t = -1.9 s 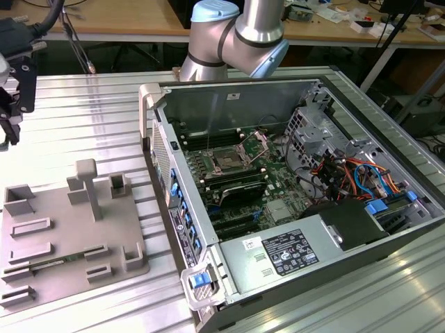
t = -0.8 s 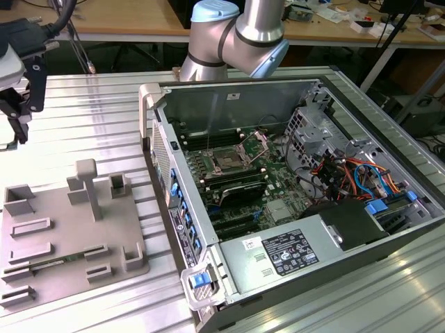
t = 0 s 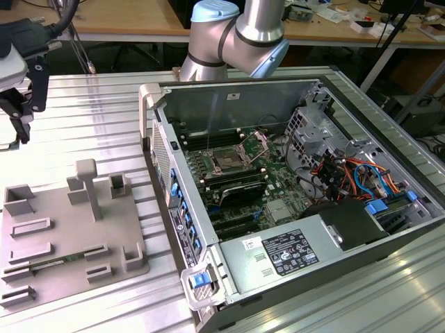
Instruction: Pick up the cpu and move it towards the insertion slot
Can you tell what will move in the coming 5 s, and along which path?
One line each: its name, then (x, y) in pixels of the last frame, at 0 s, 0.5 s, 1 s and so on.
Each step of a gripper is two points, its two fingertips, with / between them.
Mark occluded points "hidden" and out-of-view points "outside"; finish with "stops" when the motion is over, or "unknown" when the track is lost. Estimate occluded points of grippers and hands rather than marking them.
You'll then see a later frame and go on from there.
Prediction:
silver CPU chip: (0, 135) (1, 134) (1, 133) (1, 133) (1, 132) (1, 131) (0, 128) (0, 124) (0, 121) stops
gripper: (26, 136)/outside (31, 136)/outside (33, 136)/outside (33, 136)/outside (33, 136)/outside (33, 134)/outside (31, 131)/outside (30, 126)/outside (28, 122)/outside stops

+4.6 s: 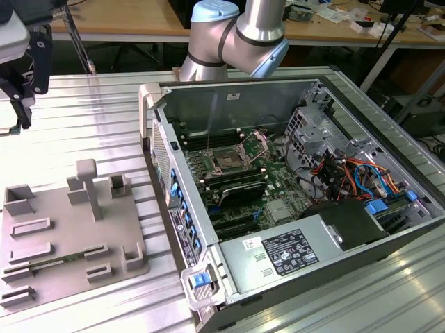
silver CPU chip: (0, 120) (0, 120) (0, 120) (1, 120) (1, 119) (6, 119) (10, 118) (14, 118) (16, 118) (19, 118) (23, 117)
gripper: (28, 122)/outside (29, 121)/outside (30, 121)/outside (31, 121)/outside (32, 121)/outside (38, 121)/outside (42, 120)/outside (45, 120)/outside (47, 120)/outside (51, 119)/(1, 124) (53, 119)/(4, 124)

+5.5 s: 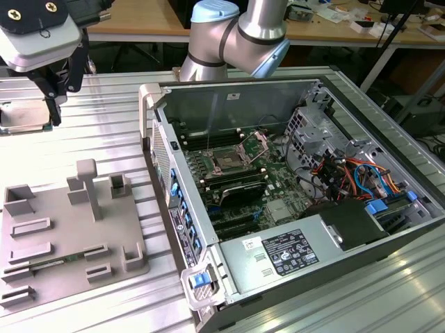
silver CPU chip: (26, 117) (29, 117) (33, 116) (38, 116) (43, 115) (46, 115) (49, 115) (53, 115) (57, 114) (59, 114) (62, 114)
gripper: (57, 119)/(8, 124) (60, 118)/(12, 123) (64, 118)/(15, 123) (68, 118)/(20, 122) (72, 117)/(25, 122) (75, 117)/(29, 121) (78, 117)/(31, 121) (82, 116)/(36, 121) (85, 116)/(39, 120) (87, 116)/(41, 120) (89, 115)/(44, 120)

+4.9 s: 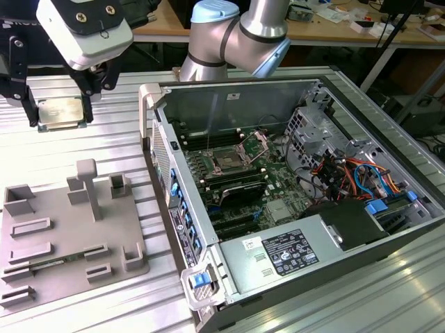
silver CPU chip: (61, 114) (64, 113) (68, 113) (72, 112) (75, 112) (78, 112) (81, 111) (83, 111) (85, 111) stops
gripper: (89, 115)/(43, 120) (91, 115)/(46, 120) (94, 115)/(50, 119) (98, 115)/(54, 119) (101, 114)/(58, 119) (104, 114)/(60, 118) (106, 114)/(63, 118) (108, 114)/(65, 118) (110, 113)/(67, 118) stops

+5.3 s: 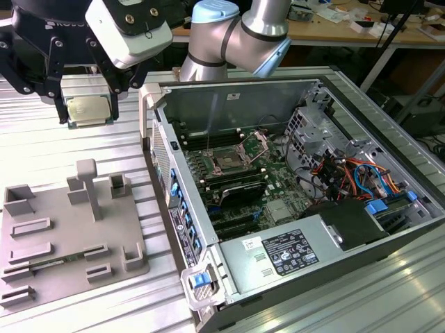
silver CPU chip: (90, 111) (91, 110) (94, 110) (97, 110) (99, 110) (103, 110) (106, 109) (109, 109) (111, 109) (113, 108) (115, 108)
gripper: (114, 113)/(71, 117) (116, 113)/(73, 117) (118, 113)/(76, 117) (121, 112)/(79, 116) (123, 112)/(81, 116) (126, 112)/(85, 116) (129, 111)/(89, 115) (131, 111)/(91, 115) (134, 111)/(94, 115) stops

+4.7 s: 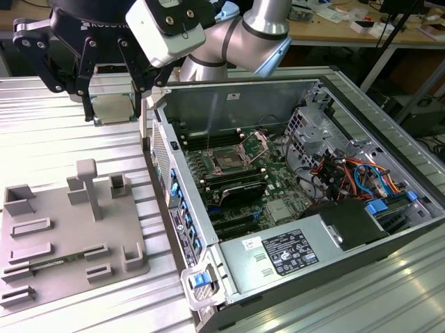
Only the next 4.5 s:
silver CPU chip: (114, 108) (116, 108) (118, 108) (121, 108) (123, 108) (125, 108) (127, 108) (130, 108) (132, 107) (134, 107)
gripper: (136, 111)/(96, 115) (137, 111)/(98, 115) (139, 110)/(100, 114) (142, 110)/(102, 114) (144, 110)/(105, 114) (145, 110)/(107, 114) (147, 110)/(109, 113) (149, 109)/(111, 113) (152, 109)/(113, 113) (153, 109)/(115, 113)

